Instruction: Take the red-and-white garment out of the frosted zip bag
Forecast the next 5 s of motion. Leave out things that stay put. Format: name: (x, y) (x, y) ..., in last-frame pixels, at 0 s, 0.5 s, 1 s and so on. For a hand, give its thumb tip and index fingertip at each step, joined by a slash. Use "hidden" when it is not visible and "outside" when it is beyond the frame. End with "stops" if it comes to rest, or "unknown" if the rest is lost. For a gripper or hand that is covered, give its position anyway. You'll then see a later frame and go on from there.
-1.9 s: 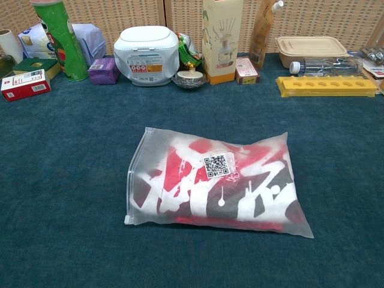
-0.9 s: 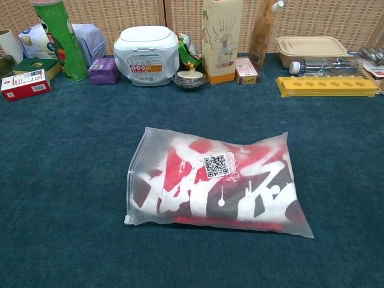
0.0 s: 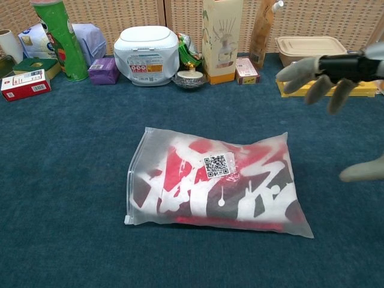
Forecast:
frosted zip bag: (216, 183) (216, 183) (216, 183) (215, 176) (215, 163) (215, 163) (215, 164) (216, 171) (229, 165) (231, 145) (215, 142)
red-and-white garment: (217, 183) (217, 183) (217, 183) (216, 176) (217, 164) (217, 164) (217, 164) (217, 172) (228, 166) (228, 145) (213, 142)
right robot hand: (341, 176)/(278, 78) (256, 181)/(213, 104) (236, 193)/(195, 124) (232, 181)/(190, 117) (236, 145)/(185, 88) (236, 173)/(187, 119) (230, 175)/(188, 125) (220, 181)/(189, 137) (228, 174)/(201, 132) (231, 151)/(204, 101) (217, 147)/(195, 95)

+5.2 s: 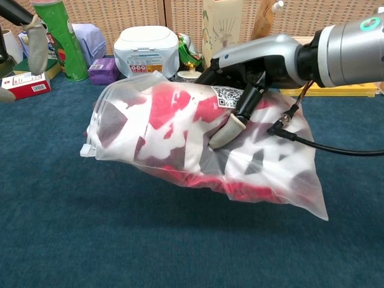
frosted zip bag: (208, 140) (202, 138) (197, 136) (199, 135) (202, 134) (200, 137) (201, 139) (205, 124) (212, 112) (214, 119) (217, 138)
red-and-white garment: (206, 140) (200, 138) (195, 136) (198, 135) (200, 134) (198, 137) (199, 140) (202, 125) (208, 114) (208, 121) (211, 140)
left robot hand: (13, 98)/(37, 73) (45, 110)/(67, 86) (79, 113)/(97, 82) (82, 113)/(103, 85) (75, 113)/(93, 87) (90, 111)/(106, 85) (108, 117)/(129, 95) (113, 123)/(129, 103) (109, 111)/(118, 95) (107, 108)/(112, 93) (115, 131)/(117, 118)
right robot hand: (212, 145)/(192, 93) (206, 142)/(189, 89) (203, 140)/(185, 86) (205, 139)/(188, 84) (207, 138)/(191, 84) (203, 141)/(186, 86) (197, 140)/(179, 86) (201, 120)/(186, 78) (212, 106)/(201, 67) (216, 116)/(207, 77) (224, 134)/(214, 97)

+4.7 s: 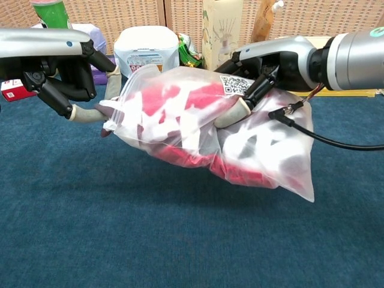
frosted zip bag: (214, 126) (219, 145) (222, 155) (221, 154) (219, 172) (219, 172) (218, 173) (218, 174) (217, 174) (217, 174) (215, 176)
red-and-white garment: (208, 128) (213, 147) (215, 157) (211, 155) (211, 170) (210, 170) (210, 171) (210, 172) (210, 172) (210, 172) (207, 174)
left robot hand: (107, 116)/(110, 101) (121, 141)/(122, 129) (132, 154)/(131, 143) (135, 142)/(136, 131) (136, 138)/(140, 127) (135, 139)/(139, 128) (136, 141)/(139, 130) (135, 142)/(138, 131) (134, 144)/(137, 132) (133, 145)/(137, 133) (132, 147)/(137, 134)
right robot hand: (217, 124)/(208, 84) (229, 141)/(218, 106) (243, 142)/(230, 106) (262, 118)/(241, 71) (290, 118)/(256, 69) (328, 162)/(282, 121) (335, 190)/(284, 157) (320, 205)/(268, 180) (306, 217)/(254, 198) (287, 220)/(245, 206) (275, 221)/(246, 215)

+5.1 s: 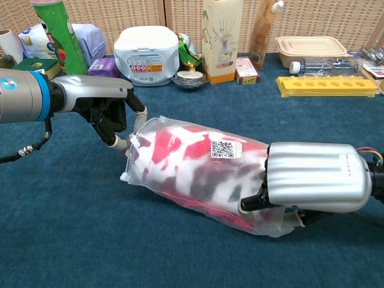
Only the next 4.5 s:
frosted zip bag: (214, 176) (215, 179) (216, 178) (223, 167) (238, 154) (261, 144) (283, 141) (290, 123) (286, 125) (285, 128)
red-and-white garment: (207, 175) (205, 177) (201, 175) (191, 162) (176, 144) (143, 131) (121, 130) (117, 137) (117, 142) (117, 143)
left robot hand: (132, 147)/(137, 134) (130, 147)/(134, 135) (124, 143)/(129, 132) (111, 128)/(115, 118) (92, 111)/(96, 101) (61, 89)/(66, 80) (44, 75)/(49, 66) (37, 83)/(62, 39) (7, 60)/(32, 16) outside
right robot hand: (273, 221)/(247, 217) (275, 221)/(257, 221) (281, 214)/(264, 214) (295, 197)/(278, 197) (314, 179)/(296, 179) (336, 162)/(319, 160) (358, 145)/(342, 142) (364, 126)/(344, 114) (380, 103)/(348, 77) outside

